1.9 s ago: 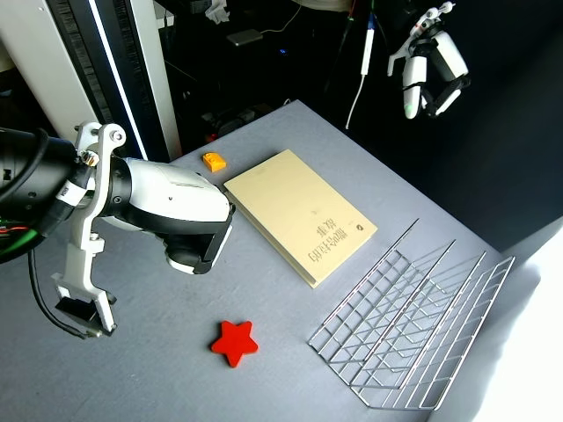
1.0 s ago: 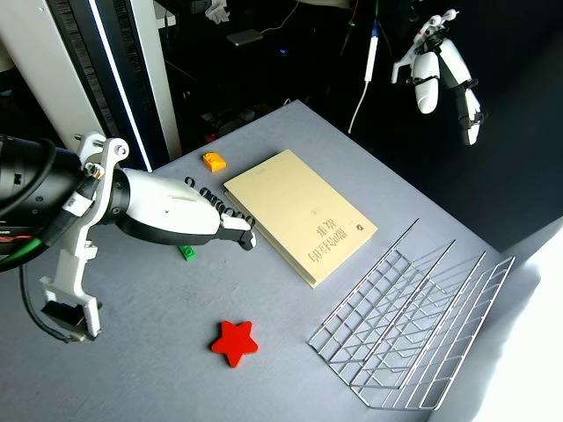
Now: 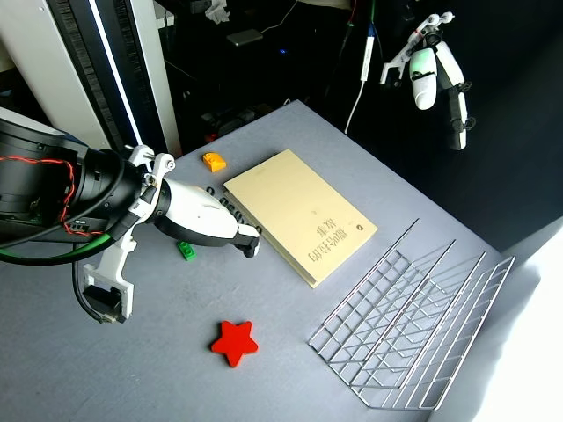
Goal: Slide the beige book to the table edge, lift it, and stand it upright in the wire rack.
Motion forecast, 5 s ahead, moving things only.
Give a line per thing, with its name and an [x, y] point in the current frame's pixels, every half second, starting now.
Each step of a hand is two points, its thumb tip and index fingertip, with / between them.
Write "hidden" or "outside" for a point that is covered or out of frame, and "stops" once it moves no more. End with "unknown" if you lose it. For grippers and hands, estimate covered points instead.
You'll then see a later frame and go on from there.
beige book: [300, 217] [300, 217] [302, 216] [309, 210] [318, 202] [324, 198] [332, 191] [339, 183] [342, 180] [346, 177] [350, 174]
left robot hand: [202, 214]/[228, 228] [213, 208]/[238, 223] [224, 202]/[249, 217] [235, 196]/[260, 210] [248, 189]/[272, 203] [258, 185]/[281, 199] [269, 175]/[292, 190] [276, 163]/[297, 177] [282, 161]/[302, 174] [289, 161]/[309, 173] [296, 159]/[316, 170]
right robot hand: [425, 107]/[458, 148] [438, 99]/[463, 146] [418, 108]/[445, 151] [409, 111]/[438, 152] [397, 109]/[428, 153] [392, 108]/[423, 152] [389, 107]/[422, 151] [385, 108]/[418, 153] [384, 108]/[417, 152] [386, 108]/[419, 152] [392, 110]/[421, 152]

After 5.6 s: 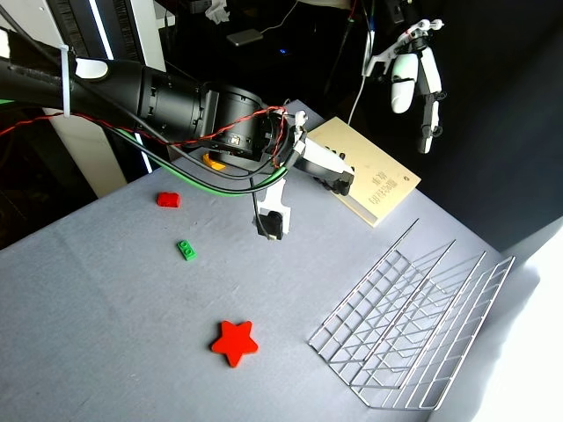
beige book: [355, 171] [359, 167] [363, 164] [365, 163] [365, 163] stops
left robot hand: [304, 156]/[324, 167] [311, 150]/[330, 162] [316, 145]/[335, 157] [317, 143]/[336, 154] [318, 145]/[336, 158] [317, 149]/[336, 161] [319, 145]/[338, 157] [318, 147]/[337, 160] [314, 159]/[334, 172] [316, 168]/[337, 182] [319, 170]/[340, 184]
right robot hand: [399, 112]/[424, 152] [413, 114]/[424, 153] [421, 115]/[427, 152] [421, 115]/[435, 151] [422, 116]/[438, 150] [422, 117]/[439, 150] [423, 116]/[440, 150] [424, 116]/[441, 150] [424, 117]/[440, 150] [413, 123]/[431, 153] [414, 131]/[432, 157]

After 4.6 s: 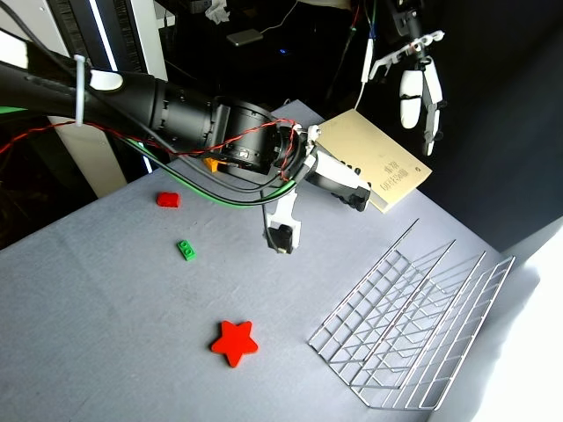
left robot hand: [318, 169]/[340, 183] [318, 170]/[340, 185] [309, 168]/[334, 182] [289, 177]/[317, 194] [266, 197]/[297, 218] [243, 216]/[276, 242] [233, 226]/[269, 255] [232, 230]/[267, 260] [228, 233]/[262, 266] [224, 236]/[257, 272] [221, 239]/[255, 278]
right robot hand: [408, 127]/[427, 155] [413, 132]/[430, 158] [403, 136]/[419, 160] [396, 141]/[413, 161] [394, 146]/[411, 163] [391, 151]/[408, 165] [390, 156]/[407, 167] [389, 158]/[407, 168] [389, 159]/[407, 168] [390, 160]/[407, 169] [397, 158]/[415, 167]

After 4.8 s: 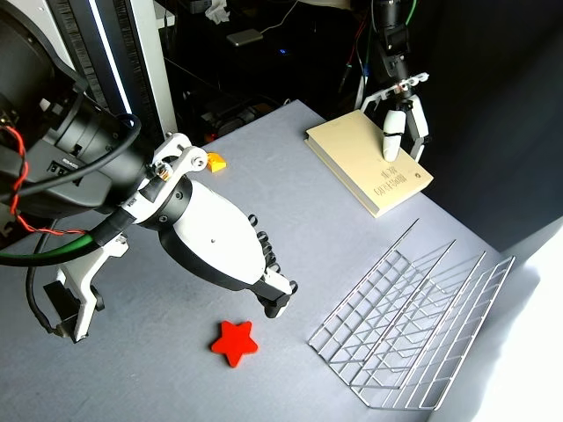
beige book: [369, 162] [386, 160] [403, 157] [426, 160] [463, 148] [501, 131] [516, 118] [510, 111] [498, 99] [507, 118] [498, 118]
left robot hand: [222, 237]/[254, 275] [220, 241]/[255, 281] [218, 245]/[256, 288] [217, 246]/[257, 291] [213, 248]/[253, 295] [208, 251]/[249, 299] [207, 254]/[253, 303] [216, 252]/[269, 307] [209, 264]/[270, 325] [180, 292]/[253, 362] [183, 290]/[255, 361]
right robot hand: [390, 160]/[407, 169] [407, 154]/[427, 163] [424, 148]/[446, 158] [444, 140]/[470, 148] [473, 122]/[501, 129] [505, 101]/[533, 110] [528, 73]/[553, 89] [524, 58]/[554, 85] [508, 46]/[538, 82] [521, 62]/[552, 93] [495, 76]/[532, 103]

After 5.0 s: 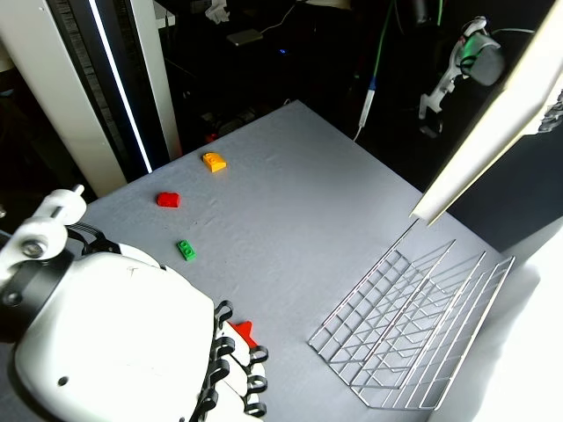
beige book: [498, 118] [509, 133] [502, 133] [491, 132] [486, 135] [466, 140] [459, 156] [464, 180] [450, 186] [428, 186] [429, 199]
left robot hand: [183, 290]/[255, 361] [194, 283]/[255, 360] [207, 276]/[259, 369] [212, 278]/[259, 375] [205, 281]/[252, 379] [204, 282]/[251, 383] [206, 280]/[255, 383] [210, 279]/[261, 383] [212, 277]/[262, 381] [212, 276]/[262, 379] [213, 272]/[264, 373]
right robot hand: [495, 76]/[532, 103] [507, 88]/[545, 113] [495, 93]/[537, 118] [471, 104]/[522, 123] [463, 105]/[516, 125] [453, 107]/[497, 133] [449, 126]/[488, 153] [447, 154]/[493, 171] [434, 160]/[479, 180] [415, 159]/[459, 184] [417, 173]/[457, 196]

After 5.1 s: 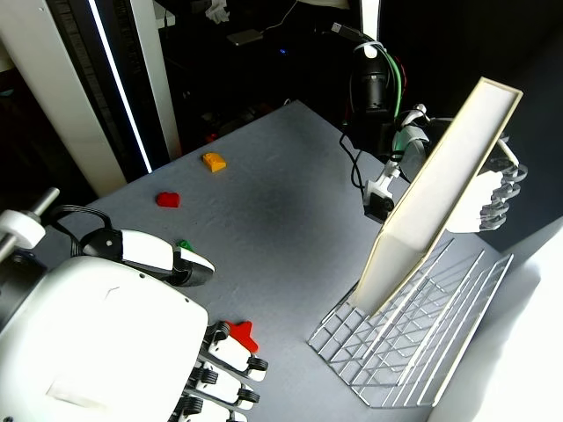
beige book: [431, 202] [466, 220] [466, 224] [472, 233] [485, 249] [494, 248] [490, 241] [482, 239] [466, 242] [456, 234] [456, 238]
wire rack: [411, 320] [413, 323] [414, 323] [416, 325] [420, 328] stops
left robot hand: [214, 271]/[264, 372] [215, 267]/[267, 365] [214, 267]/[266, 364] [214, 267]/[266, 364] [216, 266]/[266, 363] [215, 266]/[266, 363] [214, 266]/[265, 362] [214, 266]/[263, 361] [211, 266]/[259, 362] stops
right robot hand: [419, 177]/[457, 199] [441, 188]/[486, 208] [440, 191]/[486, 212] [451, 196]/[495, 215] [480, 201]/[517, 219] [490, 196]/[524, 213] [479, 192]/[515, 210] [463, 193]/[503, 214] [441, 203]/[484, 220] [429, 201]/[477, 218] [427, 205]/[473, 219]

